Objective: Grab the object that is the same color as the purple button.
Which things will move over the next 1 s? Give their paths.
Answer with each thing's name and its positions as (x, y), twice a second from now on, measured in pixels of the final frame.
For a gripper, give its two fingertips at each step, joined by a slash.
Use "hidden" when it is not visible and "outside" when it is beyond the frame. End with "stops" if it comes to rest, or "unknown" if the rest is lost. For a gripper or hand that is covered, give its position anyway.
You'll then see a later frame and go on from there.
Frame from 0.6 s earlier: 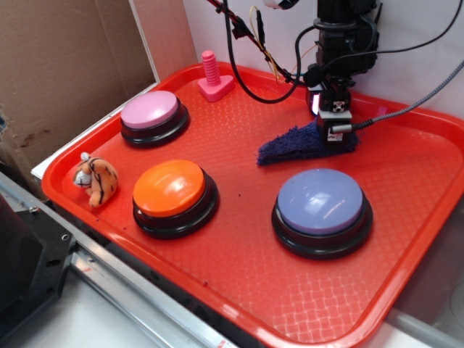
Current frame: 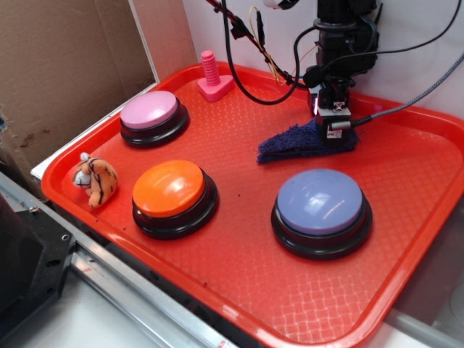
dark blue cloth: (312, 142) (300, 143) (268, 109)
robot's right gripper: (334, 128)/(342, 146) (325, 130)/(331, 142) (277, 84)/(285, 91)

